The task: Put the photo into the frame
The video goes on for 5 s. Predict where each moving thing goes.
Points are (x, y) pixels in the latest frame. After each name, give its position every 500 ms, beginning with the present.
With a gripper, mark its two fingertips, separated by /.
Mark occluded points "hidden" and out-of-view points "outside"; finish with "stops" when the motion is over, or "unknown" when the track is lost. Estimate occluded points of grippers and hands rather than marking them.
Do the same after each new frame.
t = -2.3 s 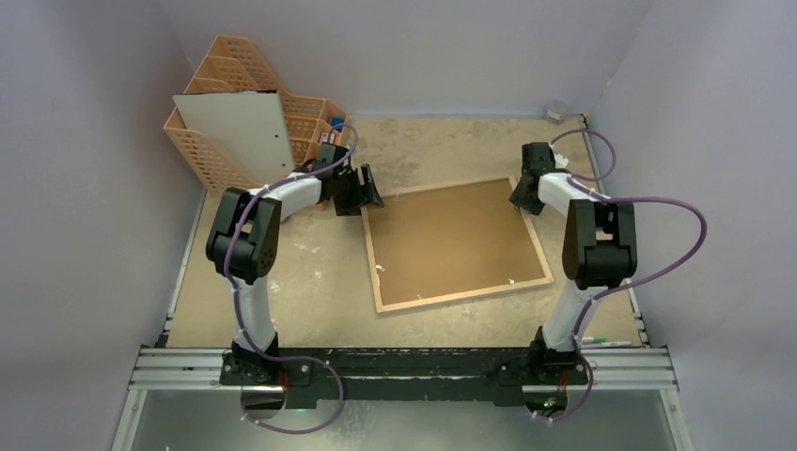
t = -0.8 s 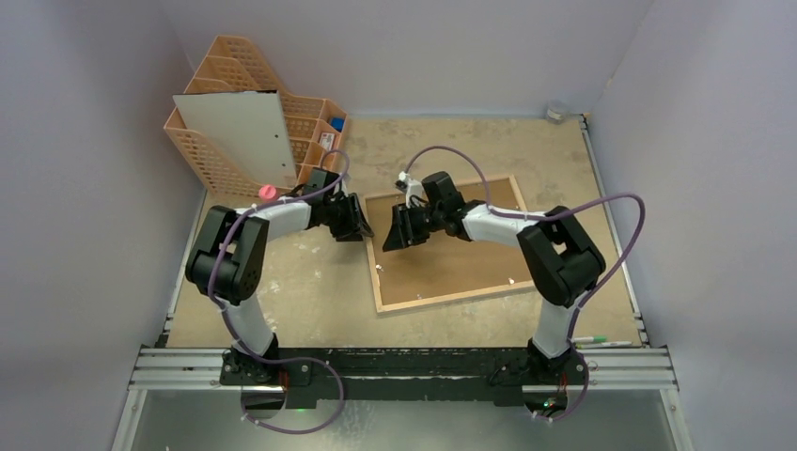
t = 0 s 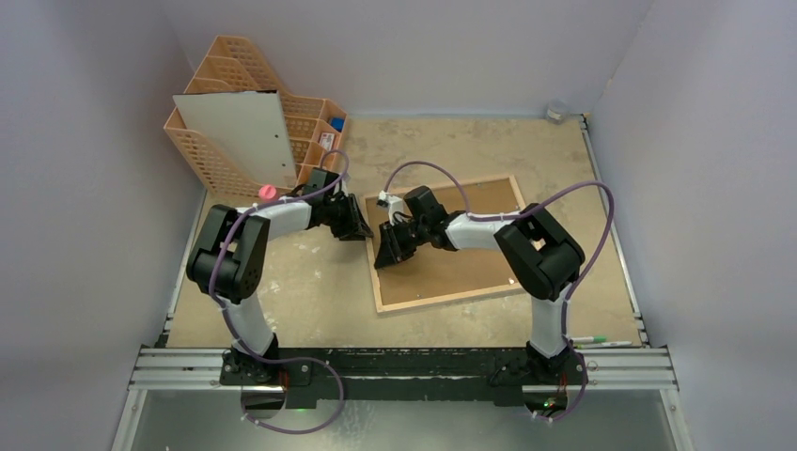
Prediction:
white picture frame with photo: (452, 240) (451, 258) stops
robot's left gripper: (366, 237)/(372, 234) (367, 237)/(373, 234) (365, 239)/(375, 234) (368, 238)/(373, 236) (368, 239)/(373, 236) (368, 239)/(373, 236) (367, 242)/(377, 237) (364, 260)/(372, 257) stops
robot's right gripper: (375, 267)/(378, 266) (369, 270)/(372, 268) (366, 269)/(372, 266) (365, 268)/(368, 267) (367, 270)/(368, 268) (368, 270)/(369, 269) (371, 261)/(376, 260) (375, 271)/(381, 271) (373, 266)/(378, 266) (368, 268)/(370, 267) (366, 283)/(369, 282)

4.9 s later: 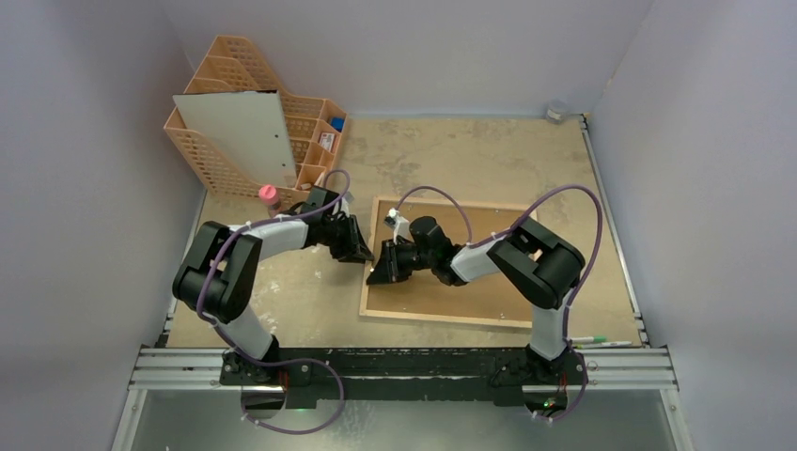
robot's left gripper: (367, 260)/(372, 258) (367, 260)/(372, 258) (368, 260)/(372, 258) (368, 260)/(373, 258) (369, 259)/(373, 257) (350, 241)/(364, 234) (322, 250)/(336, 242) (325, 256)/(338, 248) (326, 255)/(338, 247) (319, 250)/(334, 241) (316, 239)/(331, 229)
robot's right gripper: (367, 283)/(369, 282) (369, 269)/(376, 268) (367, 269)/(371, 268) (367, 271)/(370, 269) (360, 269)/(375, 264) (350, 270)/(373, 262) (358, 270)/(378, 263) (364, 267)/(370, 265) (358, 270)/(377, 263) (381, 281)/(400, 261) (401, 314)/(411, 291)

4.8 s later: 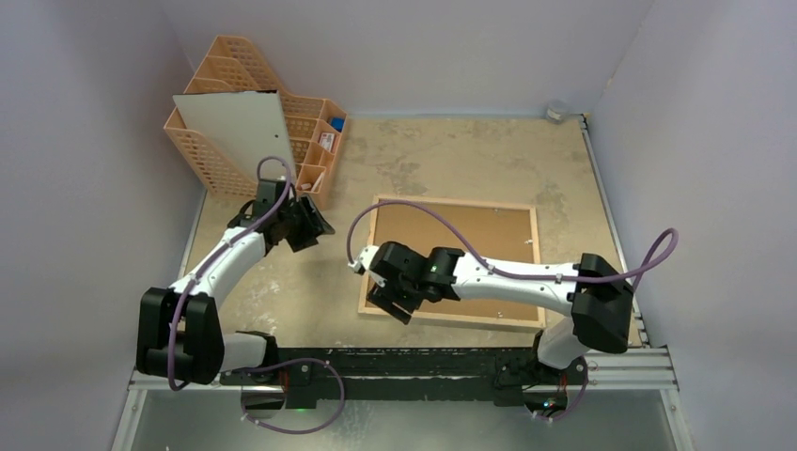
white picture frame with photo: (452, 259) (452, 259) (452, 259) (441, 240) (434, 226) (433, 224) (431, 224) (426, 224) (425, 224) (426, 221) (429, 215)
robot's left gripper: (317, 240)/(332, 230) (315, 239)/(330, 228) (316, 239)/(331, 228) (295, 240)/(312, 228) (290, 238)/(308, 225) (294, 239)/(312, 226) (314, 248)/(331, 235) (340, 241)/(354, 227) (361, 236)/(368, 227) (366, 229)/(369, 222) (368, 206)/(371, 199)
robot's right gripper: (397, 311)/(409, 288) (410, 318)/(417, 297) (410, 316)/(413, 308) (385, 284)/(388, 280) (359, 247)/(368, 238) (375, 255)/(390, 241) (390, 264)/(393, 261) (385, 259)/(387, 257) (379, 254)/(380, 253) (372, 247)/(392, 231) (374, 253)/(397, 230)

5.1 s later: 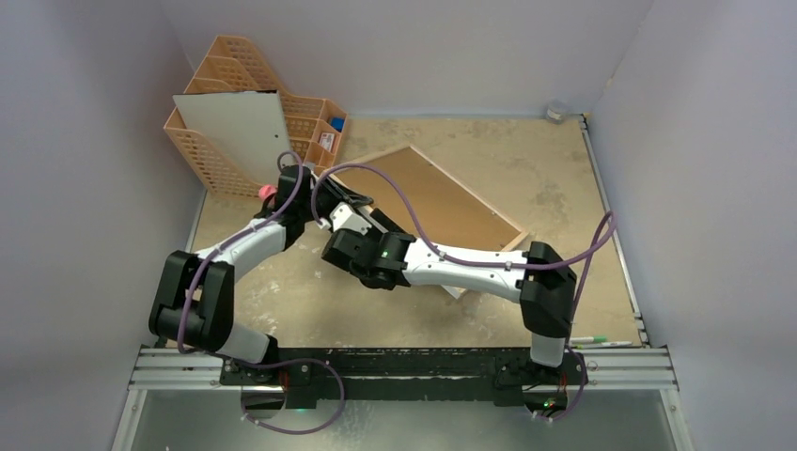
white picture frame with photo: (430, 214) (429, 214) (414, 208) (407, 197) (416, 185) (434, 183) (427, 210) (414, 240) stops
robot's left gripper: (368, 208)/(371, 200) (366, 210)/(369, 202) (360, 194)/(372, 177) (279, 130)/(301, 112) (275, 147)/(299, 130) (294, 175)/(316, 159) (309, 212)/(329, 196) (316, 247)/(334, 231) (313, 260)/(332, 243) (354, 287)/(378, 283) (374, 329)/(398, 335)
robot's right gripper: (379, 253)/(401, 230) (401, 240)/(409, 232) (396, 227)/(402, 221) (387, 183)/(394, 178) (401, 158)/(408, 154) (456, 147)/(462, 148) (462, 196)/(467, 198) (454, 234)/(467, 239) (464, 231)/(482, 238) (474, 174)/(492, 181) (439, 150)/(457, 154)

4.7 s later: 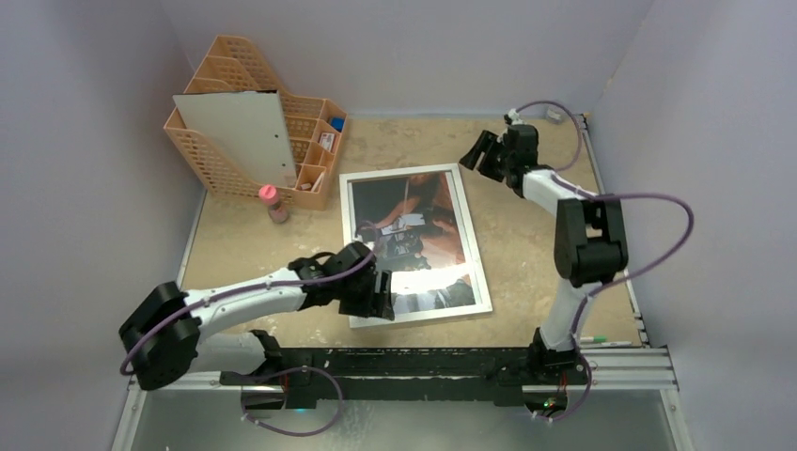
white picture frame with photo: (415, 244) (413, 243) (411, 240) (420, 228) (426, 225) (428, 226) (429, 228) (431, 232) (432, 232) (434, 233) (443, 241)
robot's left gripper: (368, 313)/(393, 316) (372, 328)/(397, 334) (342, 314)/(370, 315) (340, 292)/(366, 287) (339, 285)/(365, 277) (338, 286)/(359, 277) (341, 269)/(363, 259) (339, 244)/(364, 235) (347, 208)/(372, 202) (350, 204)/(374, 198) (359, 202)/(384, 195)
robot's right gripper: (461, 161)/(478, 168) (428, 154)/(446, 155) (440, 168)/(459, 168) (463, 193)/(482, 199) (467, 151)/(487, 158) (465, 161)/(486, 163) (472, 172)/(491, 176) (493, 203)/(512, 210) (500, 223)/(519, 232) (500, 244)/(518, 256) (525, 200)/(546, 220)

